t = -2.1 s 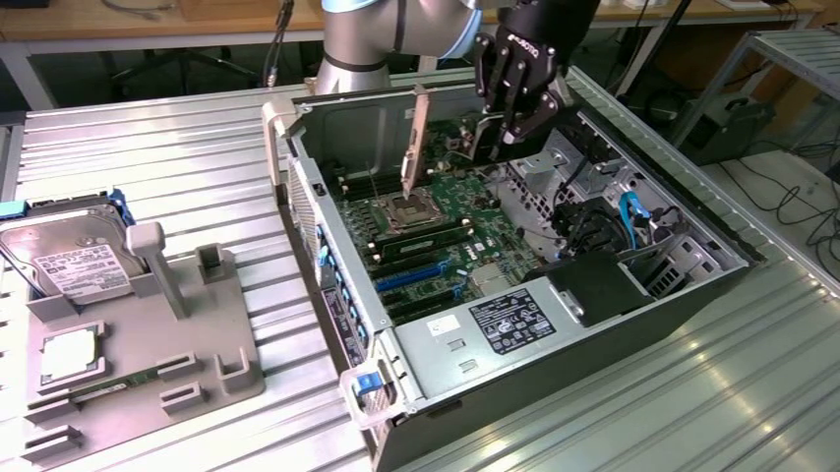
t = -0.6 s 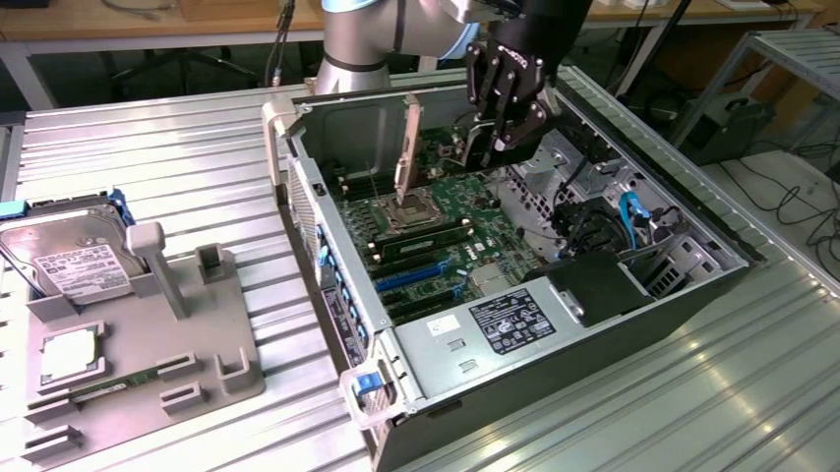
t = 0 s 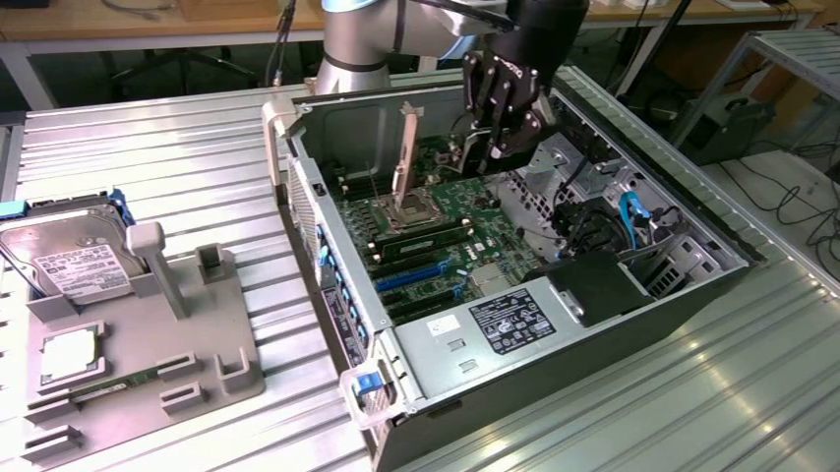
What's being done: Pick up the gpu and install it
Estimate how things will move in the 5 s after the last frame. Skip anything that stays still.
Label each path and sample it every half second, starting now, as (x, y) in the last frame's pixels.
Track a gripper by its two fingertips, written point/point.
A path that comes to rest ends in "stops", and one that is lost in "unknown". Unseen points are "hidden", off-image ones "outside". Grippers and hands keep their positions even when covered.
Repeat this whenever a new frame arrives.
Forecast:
graphics card with metal bracket: (465, 151) (463, 155) (461, 160) (459, 164) (457, 167) (454, 170) (451, 173) (449, 175) (448, 178) stops
gripper: (478, 160)/(487, 171) (476, 165)/(484, 175) (475, 167)/(483, 178) (473, 171)/(481, 182) (469, 175)/(477, 186) (467, 177)/(475, 188) (465, 180)/(473, 190) (463, 182)/(471, 193) (462, 184)/(470, 195) stops

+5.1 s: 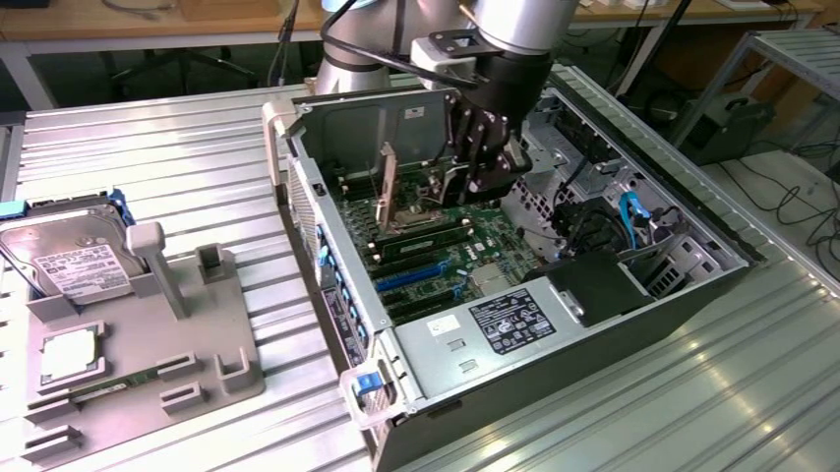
graphics card with metal bracket: (445, 184) (443, 186) (441, 190) (439, 193) (438, 197) (436, 201) (435, 205) (433, 210) (432, 213) (428, 219) (423, 226)
gripper: (459, 190)/(467, 201) (458, 192)/(465, 203) (456, 196)/(463, 207) (453, 199)/(460, 210) (452, 202)/(459, 213) (451, 205)/(458, 216) (450, 209)/(457, 220) (448, 215)/(455, 225) (447, 218)/(454, 229) (441, 224)/(448, 234) (435, 230)/(442, 240)

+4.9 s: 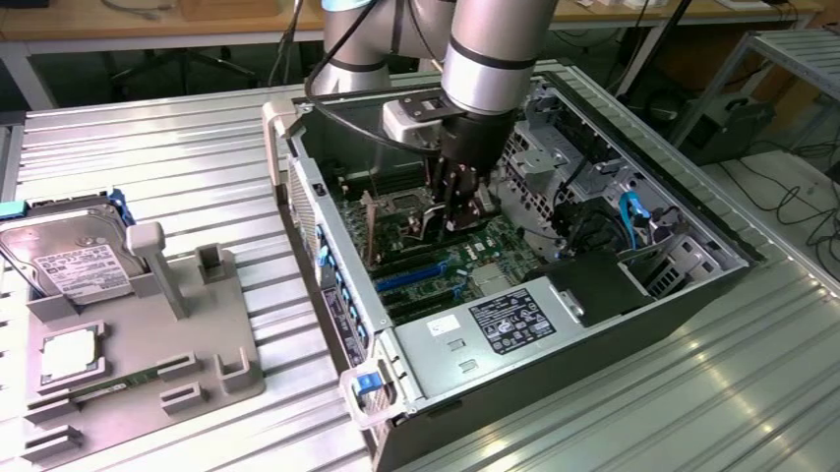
graphics card with metal bracket: (424, 224) (420, 231) (417, 235) (415, 238) (414, 241) (413, 243) (412, 246) (410, 248) (407, 252) stops
gripper: (437, 228)/(443, 238) (434, 234)/(441, 245) (431, 238)/(437, 249) (432, 242)/(438, 253) (429, 243)/(436, 254) (430, 246)/(436, 257) (428, 248)/(434, 259) (426, 251)/(433, 262) (422, 253)/(429, 264) (420, 256)/(426, 267) (419, 259)/(425, 270)

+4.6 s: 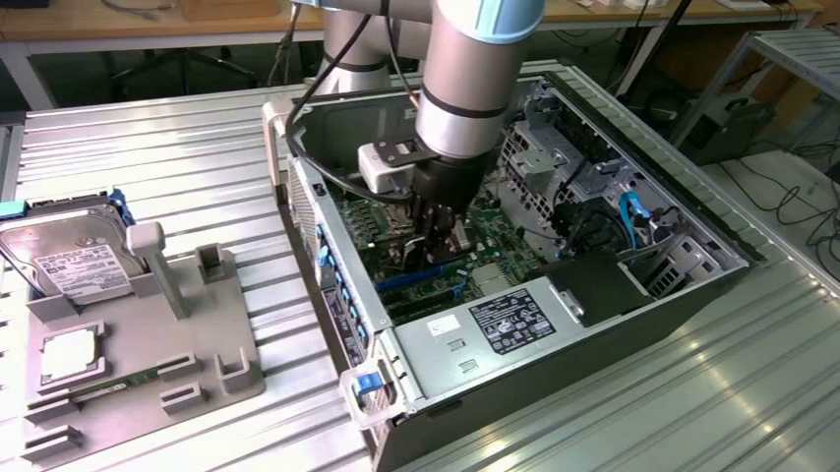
gripper: (420, 256)/(426, 268) (419, 260)/(425, 271) (419, 260)/(425, 271) (419, 259)/(425, 270) (418, 259)/(425, 270) (418, 261)/(424, 272) (413, 269)/(419, 280) (416, 251)/(425, 266) (420, 239)/(429, 255) (422, 232)/(431, 248) (425, 238)/(428, 242)

